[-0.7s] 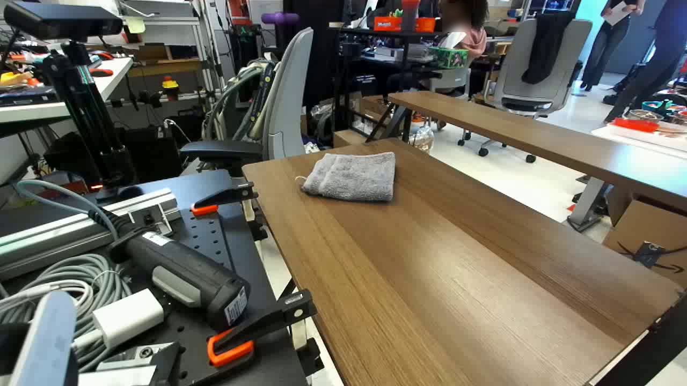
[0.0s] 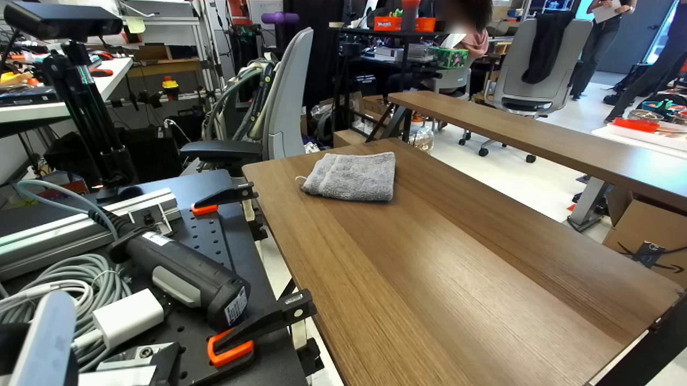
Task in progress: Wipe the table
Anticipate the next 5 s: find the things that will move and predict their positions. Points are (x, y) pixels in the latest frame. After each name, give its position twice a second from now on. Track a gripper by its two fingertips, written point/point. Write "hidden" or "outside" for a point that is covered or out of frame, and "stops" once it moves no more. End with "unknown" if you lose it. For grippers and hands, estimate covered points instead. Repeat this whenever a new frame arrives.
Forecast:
folded gray towel: (352, 177) (352, 177) (352, 177) (352, 177) (352, 177) (352, 177) (353, 176) (358, 177) (377, 191) (406, 220) (435, 258)
gripper: outside outside outside (381, 61)/(355, 65) (353, 122)/(336, 116) (349, 160)/(334, 151) (353, 176)/(338, 165) (360, 180)/(347, 167) (376, 194)/(362, 179) (410, 234)/(394, 213) (456, 307)/(432, 267)

